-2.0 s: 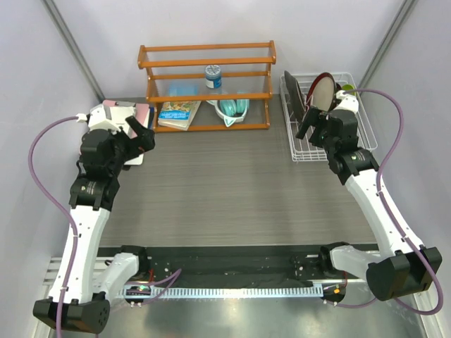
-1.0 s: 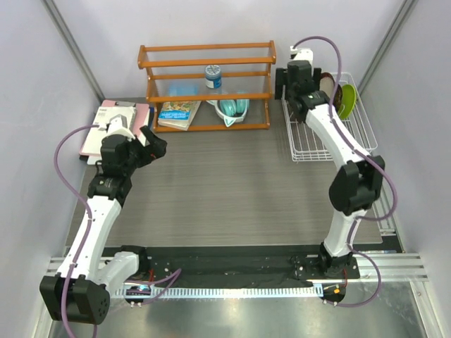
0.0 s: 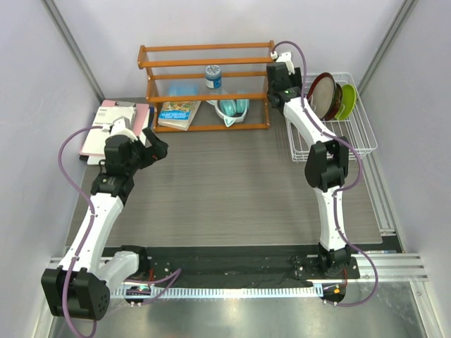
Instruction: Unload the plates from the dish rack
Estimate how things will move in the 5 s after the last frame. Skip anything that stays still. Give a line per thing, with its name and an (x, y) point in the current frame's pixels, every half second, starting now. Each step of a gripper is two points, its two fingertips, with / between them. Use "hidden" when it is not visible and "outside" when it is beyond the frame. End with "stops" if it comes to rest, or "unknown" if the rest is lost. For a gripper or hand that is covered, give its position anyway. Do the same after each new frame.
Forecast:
cream plate with metallic brown rim: (295, 97) (297, 96) (296, 95) (300, 88) (278, 120) (254, 155) (232, 156) (223, 153) (224, 156) (203, 169) (197, 178)
robot's left gripper: (145, 153)/(166, 144) (145, 154)/(166, 144) (145, 154)/(167, 144) (146, 154)/(167, 144) (151, 153)/(171, 144) (168, 158)/(184, 150) (185, 171)/(196, 164) (200, 165)/(205, 164) (203, 163)/(203, 163) (180, 178)/(181, 177) (178, 181)/(178, 181)
robot's right gripper: (293, 90)/(304, 88) (305, 91)/(306, 91) (305, 91)/(306, 90) (310, 85)/(311, 85) (315, 77)/(317, 77) (279, 146)/(280, 146) (256, 153)/(257, 153) (248, 151)/(249, 151) (244, 155)/(250, 158) (246, 152)/(260, 156) (249, 154)/(264, 157)

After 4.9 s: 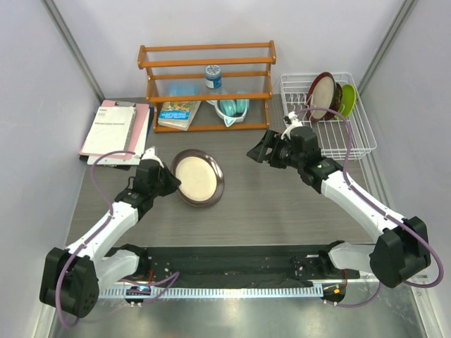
cream plate with metallic brown rim: (197, 178) (197, 172) (198, 163) (198, 164) (198, 164) (197, 164) (203, 168) (211, 175) (214, 178) stops
robot's left gripper: (178, 181)/(179, 181) (175, 177)/(176, 177) (176, 167)/(177, 167) (176, 171)/(177, 170) (177, 169)/(178, 168) (178, 170)/(179, 169) (177, 168)/(179, 167) (192, 181)/(193, 180) (192, 184)/(193, 183) (193, 183)/(196, 178) (165, 175)/(179, 163)
robot's right gripper: (248, 154)/(263, 157) (252, 155)/(268, 159) (253, 155)/(270, 159) (253, 156)/(269, 160) (253, 158)/(269, 162) (253, 160)/(269, 163) stops

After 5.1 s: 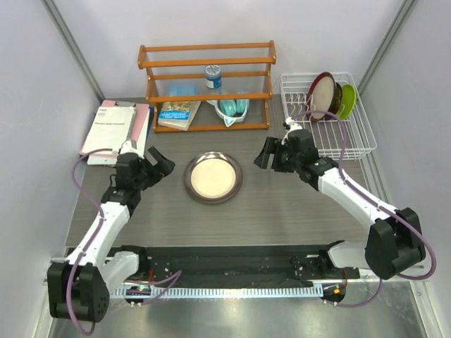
cream plate with red rim: (321, 97) (321, 97) (321, 97) (321, 97) (321, 96) (320, 95) (320, 94) (315, 100) (271, 131) (249, 152) (243, 158)
robot's left gripper: (156, 175)/(173, 163) (169, 160)/(193, 155) (180, 165)/(205, 163) (182, 163)/(206, 161) (182, 164)/(206, 163) (181, 164)/(205, 163) (180, 165)/(204, 163) (181, 167)/(205, 165) (196, 165)/(216, 163) (215, 170)/(228, 166) (218, 163)/(226, 161)
robot's right gripper: (256, 161)/(274, 163) (297, 110)/(322, 116) (329, 94)/(349, 99) (328, 92)/(337, 93) (330, 93)/(334, 93) (326, 94)/(330, 94) (332, 89)/(336, 89) (330, 82)/(334, 83) (288, 132)/(292, 132) (268, 147)/(271, 148) (263, 155)/(265, 156)

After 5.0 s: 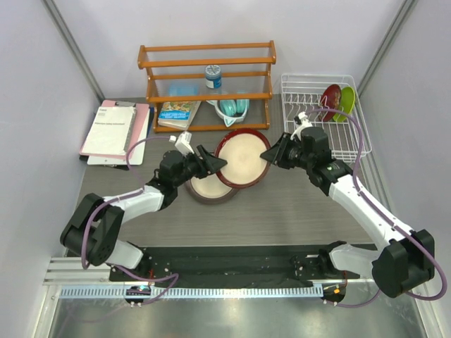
cream plate with red rim: (242, 158) (240, 158) (241, 158) (241, 159) (241, 159) (238, 161) (235, 162) (228, 165) (218, 169) (213, 171) (213, 175)
robot's left gripper: (218, 163)/(226, 161) (218, 156)/(218, 156) (217, 156)/(217, 156) (218, 156)/(219, 156) (217, 157)/(217, 157) (214, 158)/(214, 158) (209, 159)/(210, 159) (204, 162)/(204, 162) (195, 165)/(195, 165) (189, 166)/(189, 166) (190, 172)/(190, 172)
robot's right gripper: (263, 155)/(265, 156) (261, 156)/(263, 157) (260, 156)/(262, 158) (260, 156)/(262, 157) (255, 153)/(263, 157) (249, 154)/(260, 160) (243, 156)/(255, 161) (239, 159)/(250, 164) (236, 157)/(248, 163) (241, 154)/(253, 159) (255, 138)/(270, 141)

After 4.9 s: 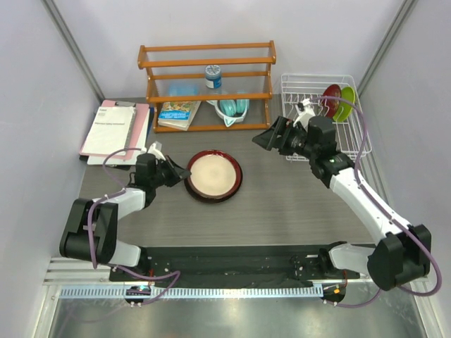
robot's left gripper: (190, 172)/(190, 172) (182, 172)/(194, 166) (169, 157)/(190, 152) (176, 160)/(199, 159) (179, 161)/(201, 160) (180, 159)/(202, 158) (181, 159)/(203, 158) stops
robot's right gripper: (254, 139)/(269, 143) (271, 136)/(289, 141) (320, 98)/(344, 107) (334, 103)/(353, 106) (334, 101)/(346, 102) (332, 101)/(346, 102) (333, 87)/(348, 89) (330, 96)/(341, 98) (338, 98)/(342, 98) (335, 96)/(338, 96) (334, 97)/(336, 97)

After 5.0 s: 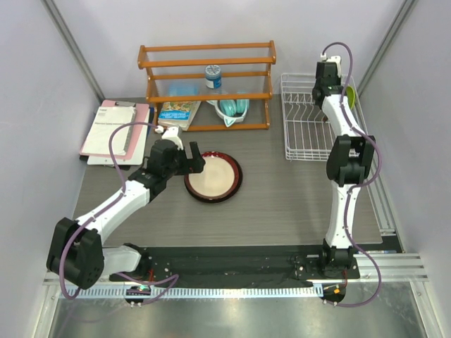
small red floral plate: (327, 102) hidden (297, 106) (263, 145) (244, 157) (236, 160) (223, 166) (213, 169) (215, 170) (214, 174) (214, 175)
robot's left gripper: (182, 162)/(204, 161) (182, 161)/(204, 159) (188, 158)/(208, 156) (204, 158)/(220, 155) (220, 159)/(230, 156) (226, 153)/(227, 153) (208, 163)/(208, 163) (199, 167)/(200, 166) (203, 165)/(204, 165) (192, 175)/(200, 173) (178, 164)/(198, 160)
robot's right gripper: (334, 96)/(336, 96) (340, 79)/(342, 79) (311, 102)/(314, 103) (277, 147)/(279, 148) (254, 153)/(256, 154) (255, 152)/(256, 153) (255, 153)/(272, 157) (262, 155)/(280, 158) (274, 146)/(293, 150) (299, 128)/(322, 134) (333, 105)/(356, 114)

